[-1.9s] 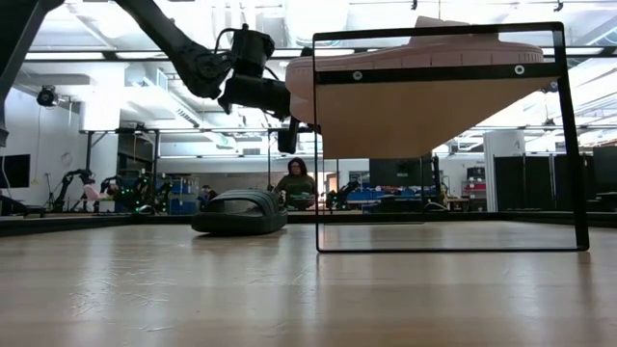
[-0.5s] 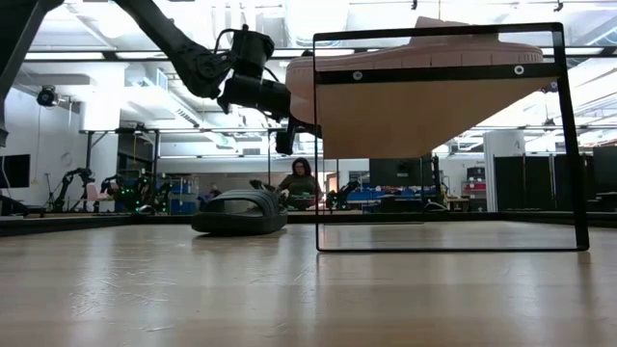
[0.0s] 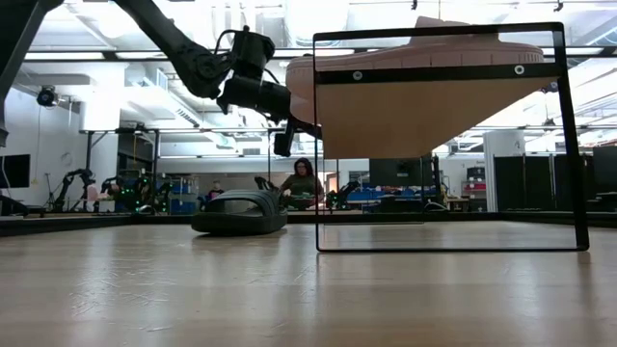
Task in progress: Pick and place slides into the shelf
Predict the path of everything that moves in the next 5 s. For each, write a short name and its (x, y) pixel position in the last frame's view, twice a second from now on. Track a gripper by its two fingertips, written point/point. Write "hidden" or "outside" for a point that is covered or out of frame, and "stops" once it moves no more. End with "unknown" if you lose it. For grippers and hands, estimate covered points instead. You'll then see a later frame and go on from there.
robot's left gripper: (337, 119)/(338, 114) (335, 125)/(337, 120) (326, 122)/(328, 117) (321, 127)/(326, 113) (308, 125)/(317, 107) (286, 100)/(294, 82) (246, 106)/(256, 87) (241, 99)/(250, 78) (238, 119)/(249, 96) (234, 153)/(247, 129) (223, 181)/(237, 157)

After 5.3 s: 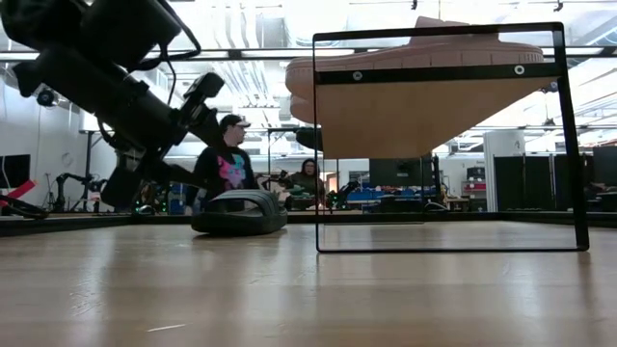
black slide sandal: (240, 214) (240, 214) (240, 214) (240, 214) (241, 213) (242, 211) (244, 210) (245, 204) (232, 181) (218, 143) (224, 111)
robot's left gripper: (216, 188)/(231, 165) (215, 201)/(231, 179) (220, 212)/(236, 189) (220, 211)/(235, 189) (220, 209)/(234, 188) (227, 201)/(234, 191) (231, 195)/(232, 194) (236, 184)/(236, 184) (220, 164)/(220, 164) (211, 119)/(211, 119) (212, 86)/(212, 86)

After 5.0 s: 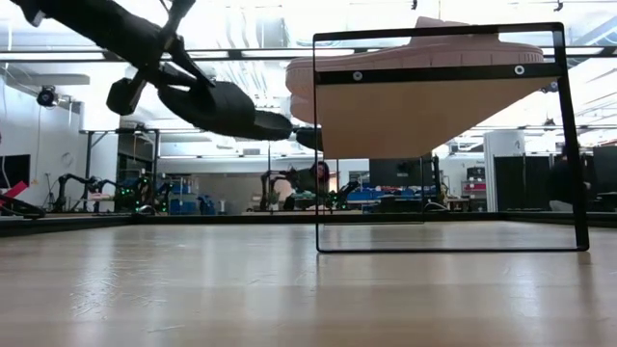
black slide sandal: (224, 111) (228, 73) (255, 53) (292, 40) (315, 46) (330, 51) (338, 64) (344, 72) (351, 76) stops
robot's left gripper: (212, 86)/(212, 86) (211, 50)/(211, 50) (235, 32)/(235, 32) (266, 22)/(266, 22) (287, 29)/(287, 29) (310, 30)/(310, 30) (318, 48)/(318, 48) (324, 61)/(324, 61) (337, 67)/(337, 67) stops

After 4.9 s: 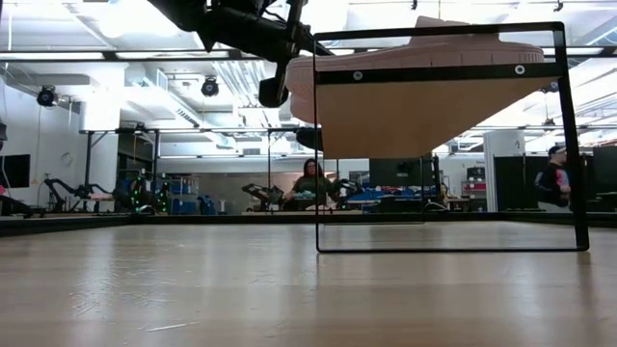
wooden shelf with black metal frame: (439, 125) (439, 125) (439, 125) (439, 125) (450, 124) (453, 124) stops
robot's left gripper: (339, 65)/(339, 65) (338, 65)/(338, 65) (336, 67)/(336, 67) (333, 69)/(333, 69) (343, 81)/(343, 81) (340, 86)/(340, 86) (340, 82)/(340, 82) (346, 94)/(346, 94) stops

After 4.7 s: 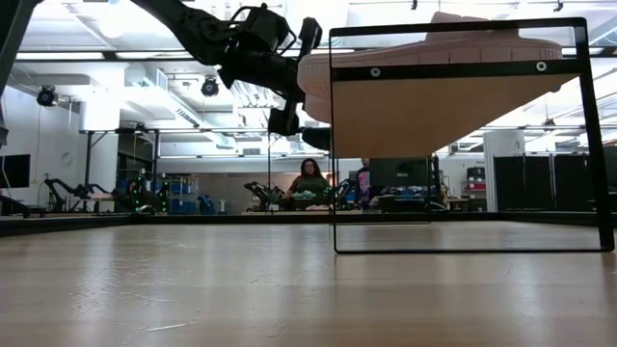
robot's left gripper: (346, 91)/(346, 91) (346, 90)/(346, 90) (345, 96)/(347, 88) (342, 105)/(348, 89) (341, 109)/(347, 93) (331, 124)/(339, 109) (332, 121)/(339, 106) (327, 107)/(333, 92) (315, 67)/(319, 51) (288, 29)/(290, 12) outside

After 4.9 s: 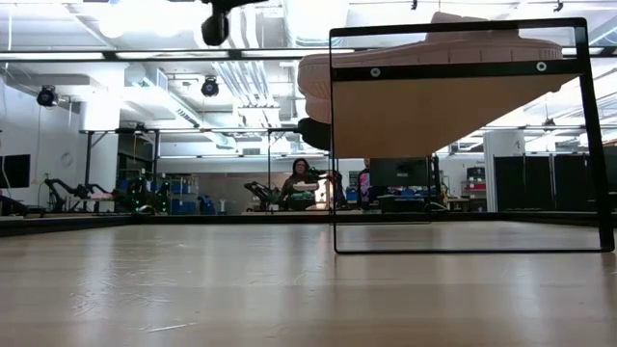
robot's left gripper: outside outside outside outside outside outside (183, 41)/(183, 41) (176, 70)/(176, 70) (166, 97)/(166, 97) (170, 102)/(170, 102) (169, 129)/(169, 129)
robot's right gripper: outside outside outside outside outside outside outside outside (522, 2)/(522, 2) (519, 9)/(519, 9) (510, 51)/(510, 51)

